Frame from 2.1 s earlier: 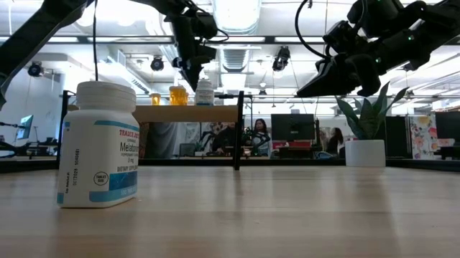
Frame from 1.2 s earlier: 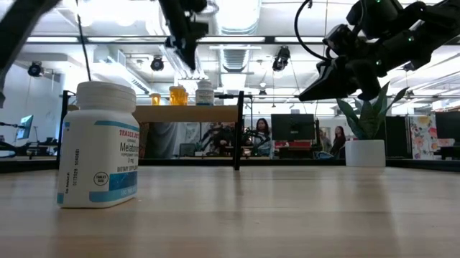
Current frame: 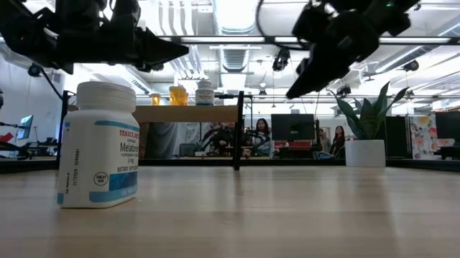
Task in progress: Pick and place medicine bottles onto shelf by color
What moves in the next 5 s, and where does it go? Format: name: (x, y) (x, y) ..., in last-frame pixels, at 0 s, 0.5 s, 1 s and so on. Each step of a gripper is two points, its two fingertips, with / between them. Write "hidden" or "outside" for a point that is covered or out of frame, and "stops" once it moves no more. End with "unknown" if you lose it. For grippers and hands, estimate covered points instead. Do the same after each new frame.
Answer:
slim amber pill bottle: hidden hidden hidden hidden hidden hidden (263, 97) (226, 121) (197, 142) (190, 149) (183, 157)
robot's left gripper: (187, 49)/(187, 49) (180, 69)/(180, 69) (178, 72)/(178, 72) (177, 70)/(177, 70) (175, 70)/(175, 70) (175, 67)/(175, 67) (167, 86)/(167, 86) (162, 81)/(162, 81) (159, 90)/(159, 90) stops
robot's right gripper: (292, 95)/(290, 97) (316, 101)/(298, 112) (446, 45)/(384, 73) outside outside outside (340, 66)/(323, 74) (222, 104)/(220, 105) (189, 141)/(190, 141) (183, 147)/(184, 146) (183, 144)/(184, 144)

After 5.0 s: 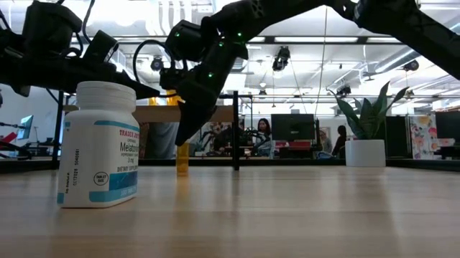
robot's left gripper: (158, 92)/(158, 92) (158, 92)/(158, 92) (158, 91)/(158, 91) (158, 92)/(158, 92) (158, 91)/(158, 91) (158, 91)/(158, 91) (159, 91)/(159, 91) (166, 87)/(166, 87) (176, 102)/(177, 99) (178, 119)/(183, 116) (182, 139)/(191, 139)
robot's right gripper: (183, 144)/(184, 144) (183, 142)/(185, 142) (184, 142)/(186, 143) (180, 142)/(183, 142) (181, 115)/(183, 116) (212, 98)/(212, 98) (260, 93)/(260, 93) (273, 124)/(274, 124) (271, 109)/(274, 108) (278, 91)/(278, 92) (283, 98)/(283, 98)

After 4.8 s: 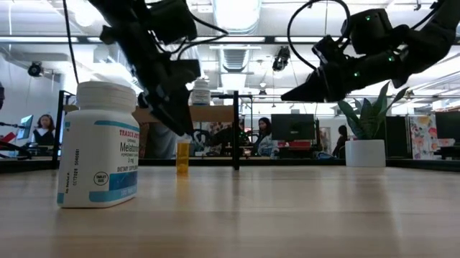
slim amber pill bottle: (183, 157) (182, 157) (179, 148) (165, 96) (155, 96) (149, 97) stops
robot's left gripper: (182, 134)/(190, 133) (179, 142)/(187, 142) (181, 142)/(185, 143) (165, 85)/(169, 83) (146, 75)/(150, 75) (146, 91)/(151, 91) (146, 92)/(152, 91) (146, 91)/(153, 90) (140, 80)/(149, 79) (150, 49)/(154, 46) (165, 63)/(164, 62)
robot's right gripper: (282, 98)/(282, 98) (283, 98)/(283, 98) (283, 98)/(283, 98) (283, 98)/(283, 98) (283, 98)/(283, 98) (283, 99)/(283, 98) (283, 99)/(283, 98) (283, 99)/(283, 98) (283, 100)/(283, 99) (274, 88)/(275, 89) (270, 87)/(270, 87)

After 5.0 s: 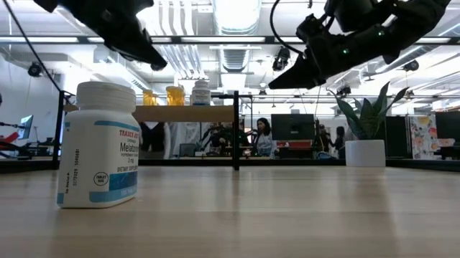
white melatonin bottle with blue label: (99, 145) (99, 145) (99, 145) (99, 145) (99, 145) (99, 145) (95, 141) (96, 110) (179, 55) (202, 67) (201, 76)
robot's left gripper: (165, 63)/(164, 62) (153, 62)/(153, 62) (143, 27)/(159, 15) (88, 56)/(147, 43) (85, 82)/(147, 72) (78, 98)/(143, 90) (67, 115)/(124, 109) (81, 87)/(103, 84) (178, 45)/(180, 38) (199, 67)/(197, 64) (196, 79)/(194, 78)
robot's right gripper: (270, 87)/(270, 87) (287, 102)/(287, 102) (306, 121)/(306, 121) (310, 125)/(310, 125) stops

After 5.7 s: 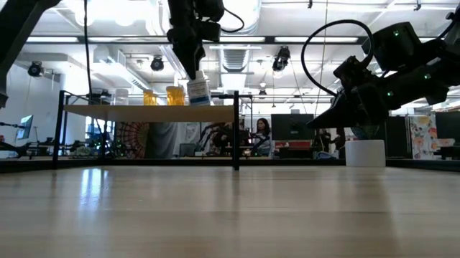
wide amber pill bottle: hidden hidden hidden hidden hidden hidden hidden hidden hidden (1, 115) (122, 73)
robot's left gripper: (195, 81)/(193, 79) (196, 81)/(193, 79) (198, 78)/(194, 78) (197, 66)/(195, 68) (179, 43)/(177, 39) (69, 37)/(69, 36) outside outside outside outside (137, 60)/(144, 49)

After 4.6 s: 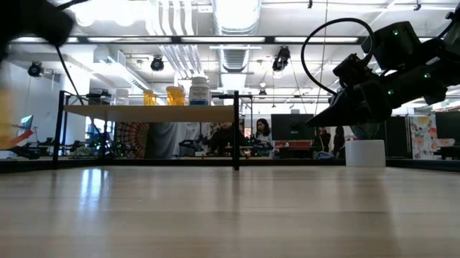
wide amber pill bottle: (1, 115) (152, 63) (175, 75) (171, 85) (169, 90) stops
robot's left gripper: outside (145, 58)/(151, 50) (171, 70)/(175, 67) (169, 80)/(171, 77) (166, 84)/(168, 82) (168, 85)/(170, 82) (170, 80)/(173, 78) (174, 48)/(174, 42) (47, 2)/(47, 1) outside outside

